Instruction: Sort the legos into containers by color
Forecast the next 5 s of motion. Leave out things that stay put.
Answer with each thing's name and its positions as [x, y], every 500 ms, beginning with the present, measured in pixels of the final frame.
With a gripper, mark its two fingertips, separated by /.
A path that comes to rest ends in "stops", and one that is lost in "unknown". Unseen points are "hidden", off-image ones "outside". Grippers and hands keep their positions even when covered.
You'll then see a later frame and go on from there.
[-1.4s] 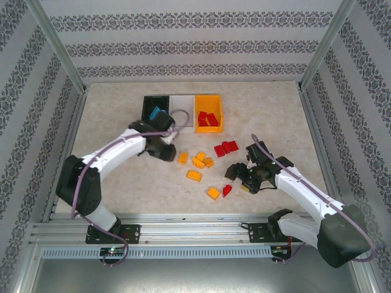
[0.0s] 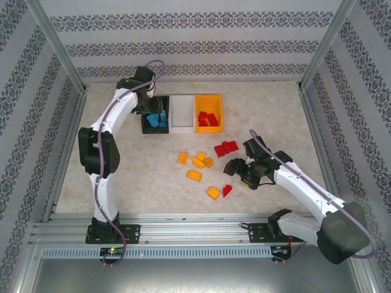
red sloped lego: [227, 190] [226, 190] [226, 190] [225, 173] [219, 131] [208, 121] stops
robot's left gripper: [146, 112]/[157, 111] [144, 143]/[157, 143] [147, 154]/[160, 154] [153, 162]/[165, 163] [162, 177]/[178, 179] [172, 183]/[192, 186] [205, 187]/[222, 195] [206, 190]/[219, 198] [208, 192]/[216, 197] [191, 148]/[199, 150] [184, 110]/[191, 108]
robot's right gripper: [227, 173]/[242, 183] [225, 183]/[240, 192] [222, 186]/[233, 193] [221, 179]/[226, 182] [218, 126]/[222, 129] [207, 107]/[216, 115] [237, 138]/[246, 147] [243, 155]/[253, 165] [243, 154]/[252, 164] [241, 154]/[250, 164] [238, 159]/[247, 169]

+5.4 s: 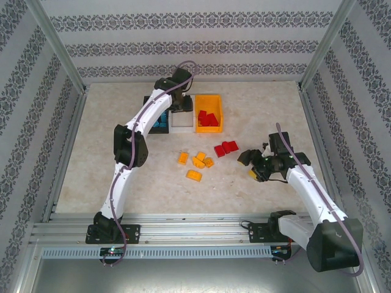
red square lego: [233, 146] [233, 146] [233, 146] [233, 146] [235, 146] [228, 131] [211, 108] [202, 107] stops
robot's left gripper: [179, 110]/[187, 109] [175, 114]/[187, 114] [169, 111]/[187, 111] [156, 140]/[176, 140] [146, 152]/[167, 150] [153, 155]/[176, 155] [162, 167]/[184, 165] [173, 160]/[190, 159] [177, 157]/[190, 159] [177, 161]/[186, 162] [176, 160]/[182, 161]
robot's right gripper: [239, 162]/[248, 172] [238, 158]/[248, 169] [233, 136]/[242, 150] [229, 140]/[238, 152] [231, 145]/[237, 154] [233, 133]/[238, 141] [206, 101]/[213, 110] [210, 99]/[219, 110] [226, 131]/[236, 142] [227, 133]/[236, 144] [227, 136]/[237, 146]

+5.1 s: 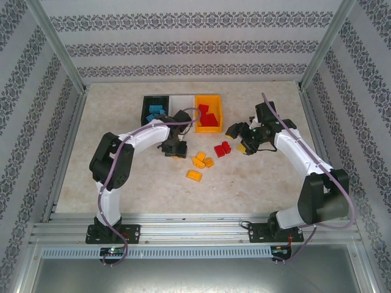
orange studded lego: [177, 153] hidden hidden [188, 110] stops
red rounded lego: [226, 147] [226, 147] [226, 147] [226, 147] [226, 147] [226, 147] [227, 147] [226, 145] [217, 129] [205, 113] [203, 117]
robot's left gripper: [174, 156]/[181, 157] [174, 107]/[181, 107] [176, 111]/[186, 110] [173, 113]/[186, 113] [157, 149]/[171, 148] [149, 162]/[165, 159] [148, 164]/[164, 162] [147, 161]/[163, 160] [154, 164]/[170, 163] [159, 171]/[176, 170] [170, 175]/[186, 178]
robot's right gripper: [227, 137]/[237, 147] [231, 152]/[241, 163] [237, 163]/[247, 174] [234, 164]/[244, 176] [224, 144]/[235, 155] [220, 142]/[231, 153] [221, 144]/[230, 154] [222, 145]/[230, 153] [210, 121]/[219, 129] [203, 104]/[214, 113] [215, 151]/[228, 160]

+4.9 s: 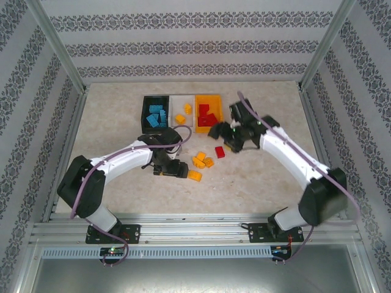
large orange curved lego: [194, 175] hidden hidden hidden hidden hidden hidden hidden hidden [182, 116] [182, 116]
robot's left gripper: [167, 174]/[183, 176] [180, 174]/[196, 179] [184, 172]/[199, 180] [184, 173]/[197, 181] [186, 173]/[196, 179] [179, 154]/[191, 159] [172, 123]/[184, 125] [176, 114]/[188, 116] [170, 113]/[186, 114] [166, 114]/[183, 115] [151, 125]/[170, 126]
robot's right gripper: [211, 136]/[224, 145] [220, 157]/[233, 167] [232, 160]/[243, 171] [234, 163]/[244, 176] [233, 164]/[243, 176] [231, 162]/[241, 174] [226, 152]/[237, 164] [220, 146]/[231, 156] [219, 144]/[230, 153] [212, 143]/[225, 146] [215, 150]/[227, 151]

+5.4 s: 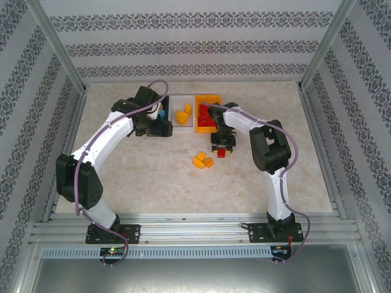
red rectangular lego: [221, 153] [217, 143] [208, 114] [209, 115] [211, 116] [213, 117] [213, 117] [213, 117] [213, 117] hidden hidden
small orange lego: [208, 162] [208, 162] [208, 162] [208, 162] [208, 162] [208, 161] [208, 161] [210, 161] [211, 162] [207, 150] [199, 133]
robot's left gripper: [149, 133]/[168, 133] [156, 150]/[174, 152] [162, 153]/[181, 153] [161, 154]/[180, 154] [161, 156]/[180, 155] [163, 155]/[181, 153] [160, 156]/[179, 154] [156, 159]/[175, 156] [154, 161]/[173, 157] [155, 160]/[173, 156] [150, 158]/[169, 154]
robot's right gripper: [217, 153]/[225, 153] [214, 142]/[221, 143] [204, 110]/[211, 113] [205, 112]/[212, 116] [205, 116]/[214, 121] [212, 159]/[224, 167] [204, 149]/[212, 160] [202, 155]/[211, 165] [206, 162]/[213, 168] [208, 158]/[214, 163] [189, 126]/[196, 132]

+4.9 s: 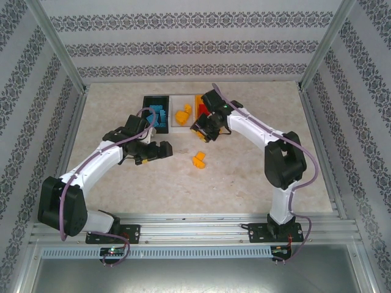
small orange lego: [200, 134] [194, 128] [188, 122] [188, 122] hidden hidden [188, 122] stops
orange rounded lego: [198, 162] [198, 162] [198, 162] [198, 162] hidden hidden hidden hidden hidden hidden [183, 121]
robot's left gripper: [151, 159]/[170, 154] [144, 161]/[163, 155] [145, 162]/[164, 156] [166, 163]/[185, 163] [183, 158]/[201, 165] [192, 161]/[208, 171] [191, 161]/[205, 170] [194, 160]/[204, 167] [172, 115]/[184, 118] [172, 109]/[189, 112] [149, 99]/[169, 98]
robot's right gripper: [194, 132]/[201, 138] [180, 116]/[188, 123] [185, 120]/[193, 128] [209, 138]/[217, 145] [224, 157]/[233, 166] [233, 158]/[242, 167] [234, 162]/[242, 171] [232, 162]/[240, 171] [219, 158]/[228, 166] [198, 143]/[210, 151] [195, 151]/[207, 156]

